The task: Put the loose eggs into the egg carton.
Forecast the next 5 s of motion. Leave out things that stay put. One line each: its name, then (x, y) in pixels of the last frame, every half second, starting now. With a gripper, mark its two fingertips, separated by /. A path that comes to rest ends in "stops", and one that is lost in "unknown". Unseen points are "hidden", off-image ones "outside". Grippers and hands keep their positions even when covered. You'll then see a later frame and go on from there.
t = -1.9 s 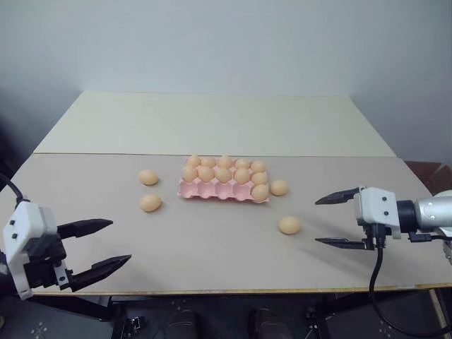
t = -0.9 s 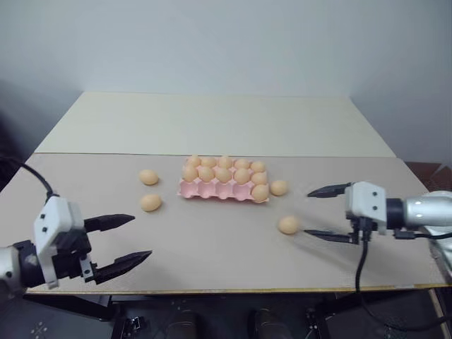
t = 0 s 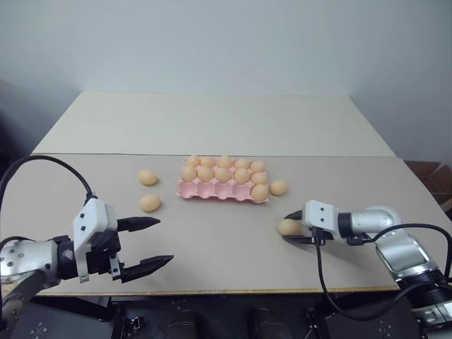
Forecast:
brown egg: (289, 227) (275, 210) (242, 182) (238, 190) (239, 191) (236, 190) (238, 190) (236, 190) stops
brown egg: (279, 188) (275, 187) hidden hidden (277, 188) (274, 187) (276, 187) (276, 185) (278, 178) (243, 183) (216, 189)
brown egg: (148, 177) (144, 178) (144, 178) (145, 178) (146, 178) (142, 179) (144, 178) (142, 179) stops
left gripper: (161, 221)/(174, 256) (157, 221)/(171, 255) (158, 216)/(172, 250) (158, 216)/(173, 249) (159, 215)/(173, 248) (156, 209)/(171, 240) (158, 208)/(172, 240) (158, 210)/(172, 242) (157, 209)/(172, 241) (153, 214)/(169, 245) (149, 218)/(166, 248)
right gripper: (284, 218)/(282, 237) (273, 201)/(270, 220) (239, 173)/(235, 189) (249, 171)/(244, 201) (302, 184)/(295, 214) (301, 175)/(292, 203) (277, 172)/(270, 195) (280, 180)/(273, 193) (282, 171)/(277, 186) (247, 168)/(243, 191) (220, 165)/(216, 195)

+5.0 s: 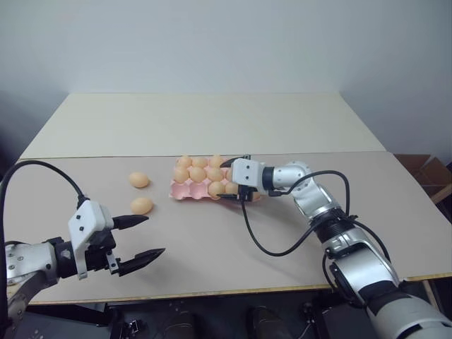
brown egg: (142, 206) (144, 206) (149, 203) (149, 203) (150, 203) (156, 203) (190, 177) (202, 185) (206, 189) stops
brown egg: (139, 180) (142, 179) (148, 177) stops
left gripper: (149, 218)/(166, 248) (118, 222)/(138, 250) (81, 195)/(112, 213) (130, 188)/(153, 204) (146, 196)/(169, 212) (153, 197)/(171, 205) (186, 170)/(207, 180) (198, 168)/(215, 185) (183, 166)/(201, 184) (144, 169)/(167, 184) (104, 172)/(132, 184)
right gripper: (220, 165)/(216, 195) (272, 181)/(270, 213) (275, 191)/(272, 225) (279, 194)/(273, 226) (285, 188)/(275, 220) (286, 186)/(276, 218) (289, 184)/(275, 214) (294, 185)/(279, 215) (293, 186)/(279, 215) (285, 186)/(273, 216) (276, 186)/(266, 216)

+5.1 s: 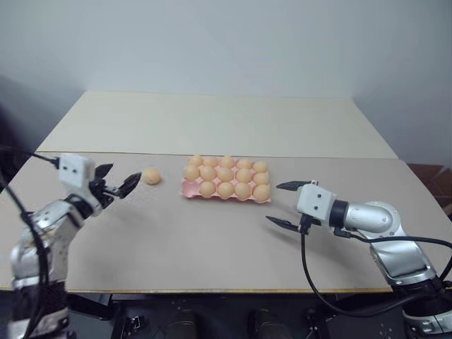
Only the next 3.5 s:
brown egg: (151, 177) (148, 177) (152, 176) (165, 175) (185, 176) (187, 187) stops
left gripper: (113, 164)/(142, 172) (137, 167)/(162, 174) (145, 169)/(168, 175) (159, 168)/(178, 174) (179, 166)/(197, 176) (183, 165)/(201, 179) (141, 193)/(158, 214) (121, 200)/(138, 224)
right gripper: (275, 186)/(266, 216) (282, 191)/(271, 220) (286, 191)/(275, 220) (288, 190)/(276, 220) (290, 193)/(276, 221) (290, 194)/(277, 223) (304, 193)/(291, 225) (312, 192)/(302, 227)

